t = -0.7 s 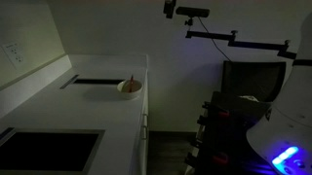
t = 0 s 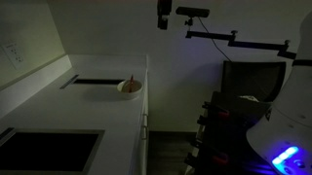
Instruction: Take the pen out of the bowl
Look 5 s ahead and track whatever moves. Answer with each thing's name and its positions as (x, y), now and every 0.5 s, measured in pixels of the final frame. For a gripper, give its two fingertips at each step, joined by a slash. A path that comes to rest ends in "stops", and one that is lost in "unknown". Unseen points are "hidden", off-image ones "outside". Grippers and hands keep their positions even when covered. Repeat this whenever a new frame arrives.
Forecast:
red pen: (131, 85) (131, 85) (131, 85) (131, 85) (131, 85) (131, 85) (131, 85) (131, 84) (130, 82) (129, 79) (121, 81)
gripper: (159, 27)/(162, 29) (133, 57)/(141, 65) (129, 64)/(142, 69) (128, 67)/(143, 71) (126, 76)/(137, 78) (125, 82)/(134, 83) (125, 84)/(132, 86) (125, 87)/(132, 88) (128, 87)/(130, 88) (127, 84)/(130, 85) (126, 72)/(128, 72)

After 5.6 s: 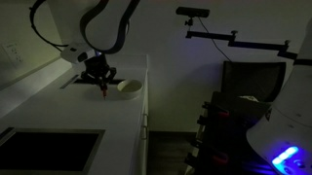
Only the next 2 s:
red pen: (103, 88) (99, 109) (108, 111) (114, 113) (118, 113)
gripper: (103, 88)/(106, 88) (97, 111)/(101, 110) (106, 112)/(109, 111) (113, 115)/(115, 113) (114, 115)/(119, 110)

